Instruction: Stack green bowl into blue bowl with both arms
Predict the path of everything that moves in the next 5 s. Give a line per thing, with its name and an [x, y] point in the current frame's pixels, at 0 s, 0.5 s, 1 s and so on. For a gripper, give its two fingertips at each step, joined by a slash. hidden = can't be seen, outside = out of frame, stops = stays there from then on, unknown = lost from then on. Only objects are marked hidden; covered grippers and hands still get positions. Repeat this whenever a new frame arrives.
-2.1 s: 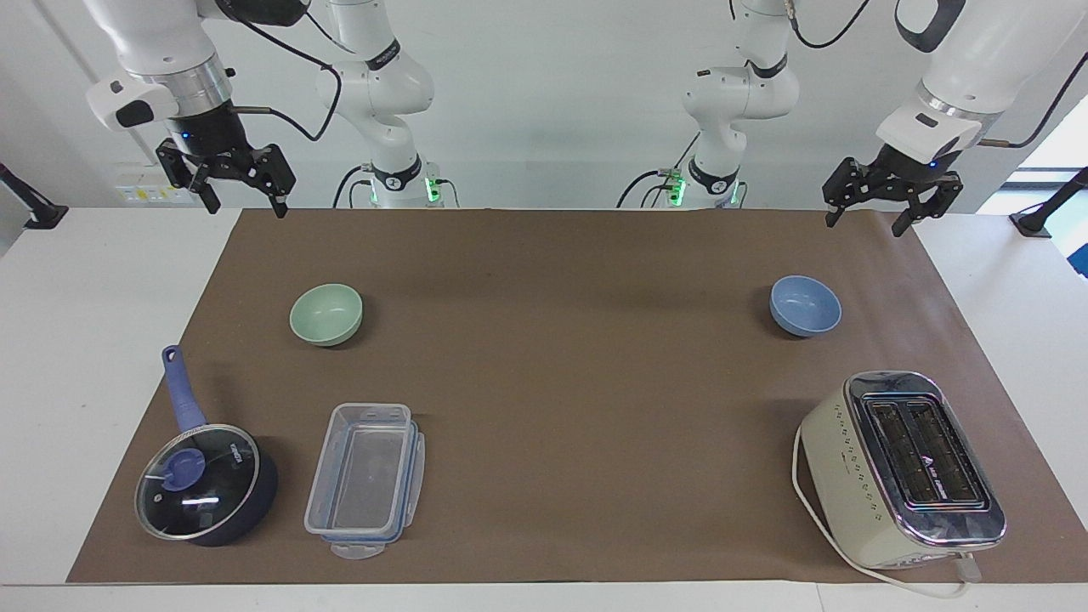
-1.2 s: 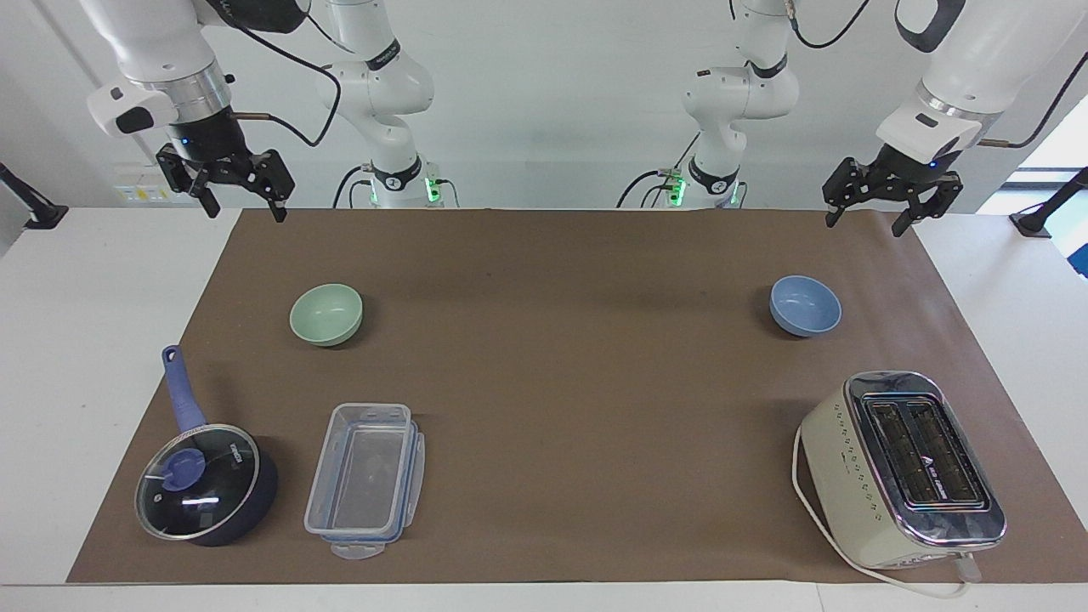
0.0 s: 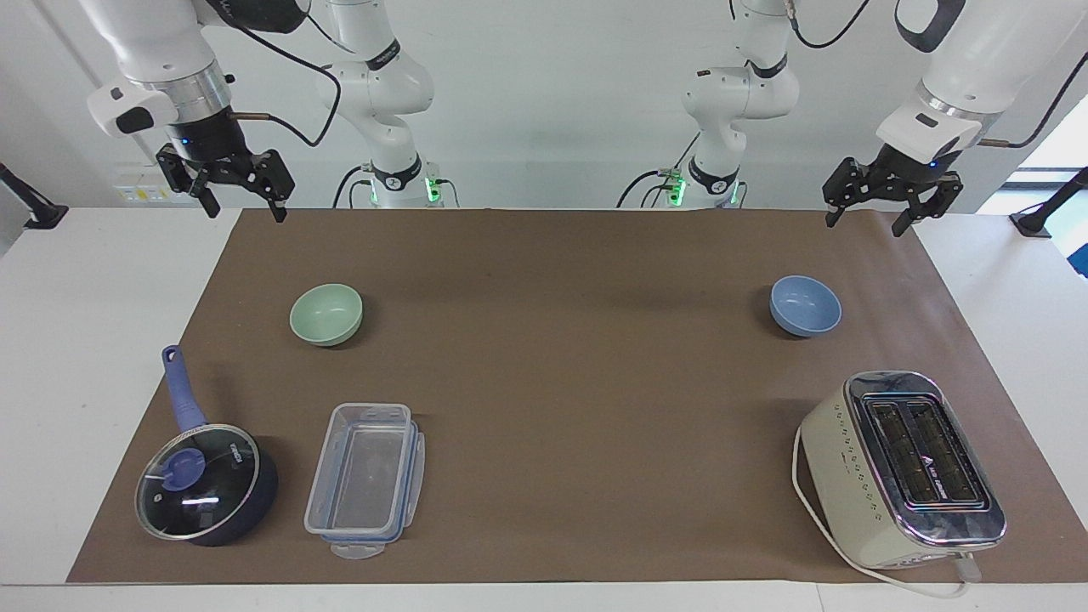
blue bowl: [804, 306] [804, 306] [804, 306] [804, 306] [804, 306] [804, 306] [804, 306] [804, 306] [805, 308] [796, 306] [748, 303]
robot's left gripper: [834, 223]/[896, 231] [840, 224]/[901, 231] [849, 244]/[907, 251] [858, 273]/[908, 283] [856, 291]/[901, 305] [843, 304]/[883, 317] [825, 305]/[859, 317] [828, 310]/[853, 316] [838, 315]/[839, 315] [834, 313]/[836, 314] [782, 312]/[783, 312]

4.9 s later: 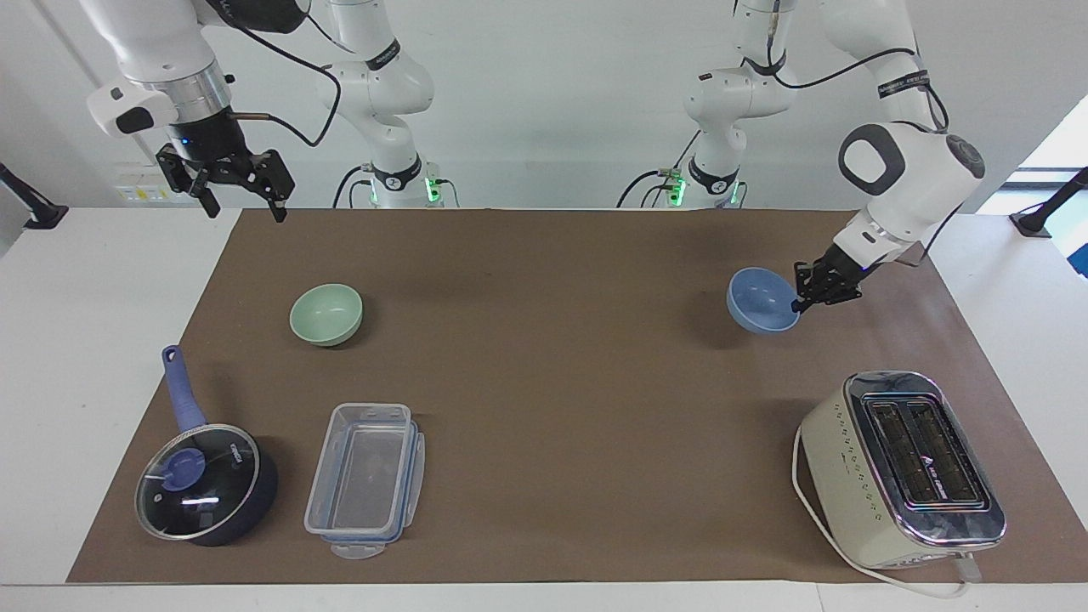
blue bowl: [763, 301] [687, 309] [630, 311] [598, 310] [587, 309] stops
robot's left gripper: [797, 310]/[799, 311] [719, 318]/[720, 318] [638, 314]/[640, 314] [624, 312]/[625, 312] [612, 309]/[625, 309] [619, 302]/[664, 306] [708, 291]/[763, 298] [808, 253]/[873, 261] [843, 221]/[908, 229] stops
robot's right gripper: [217, 213]/[279, 218] [217, 213]/[279, 218] [217, 213]/[279, 218] [217, 213]/[279, 218] [217, 213]/[279, 218] [217, 213]/[279, 218] [217, 213]/[279, 218] [217, 214]/[279, 218] [217, 214]/[279, 218] [224, 230]/[284, 235] [251, 308]/[304, 309]

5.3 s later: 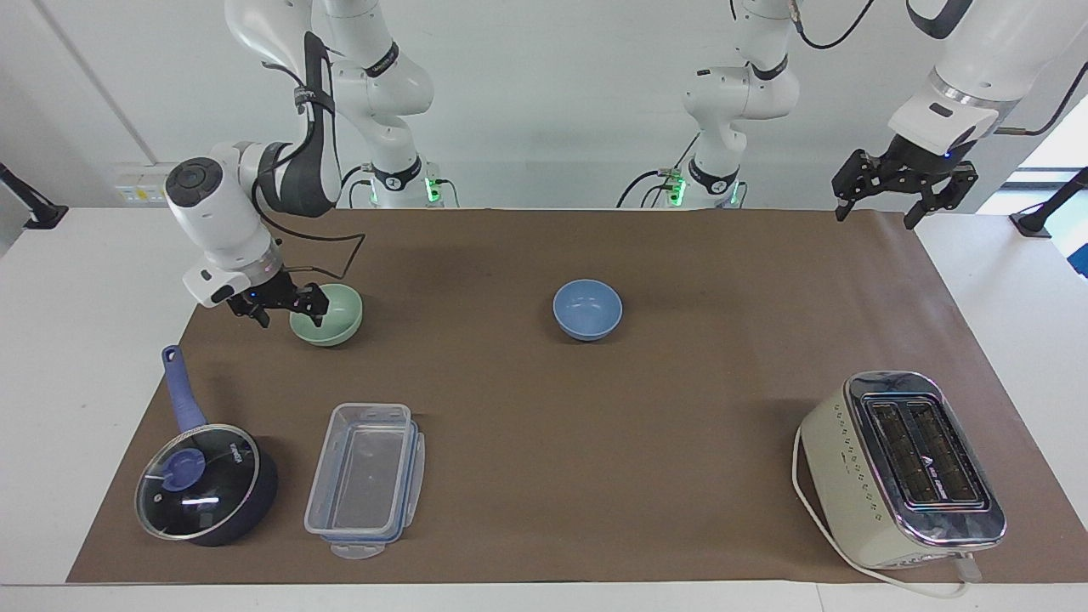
green bowl: [326, 315] [326, 315] [330, 315] [332, 320] [329, 306] [397, 296] [475, 287] [561, 286] [600, 299] stops
robot's right gripper: [267, 324]/[317, 323] [273, 324]/[319, 321] [294, 326]/[308, 325] [298, 324]/[301, 324] [294, 307]/[297, 307] [338, 298]/[341, 298] [434, 290]/[437, 290] [523, 285]/[525, 285] [566, 297]/[568, 297] stops

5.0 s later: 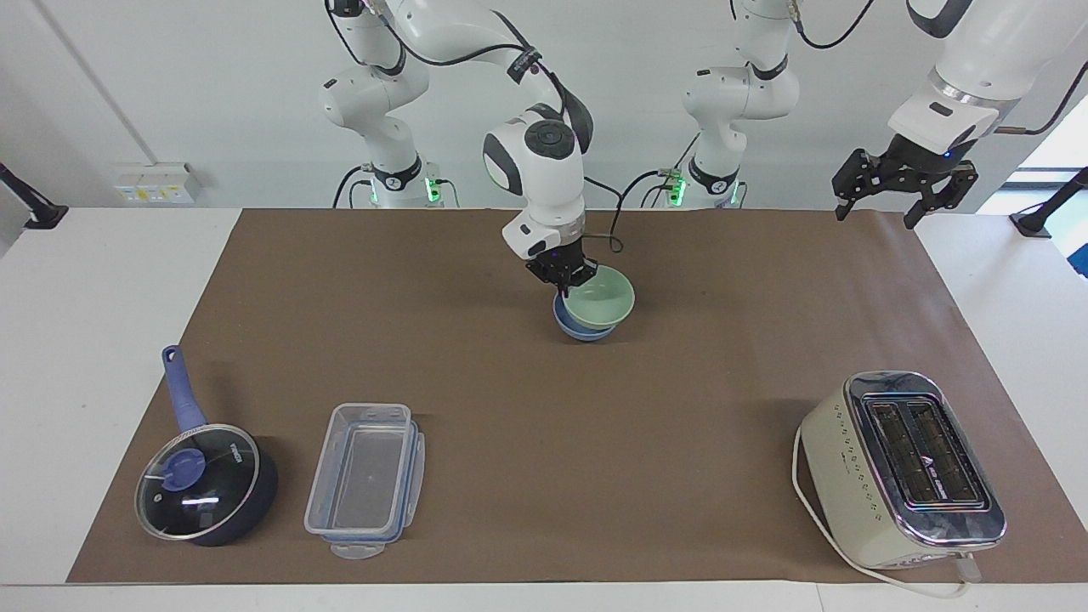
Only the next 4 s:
robot's right gripper: [561, 295]/[564, 295] [558, 296]/[560, 297] [556, 298]/[561, 299] [533, 294]/[572, 300] [428, 294]/[479, 299] [314, 244]/[372, 248] [251, 192]/[312, 197] [241, 189]/[303, 191] [238, 181]/[301, 183]

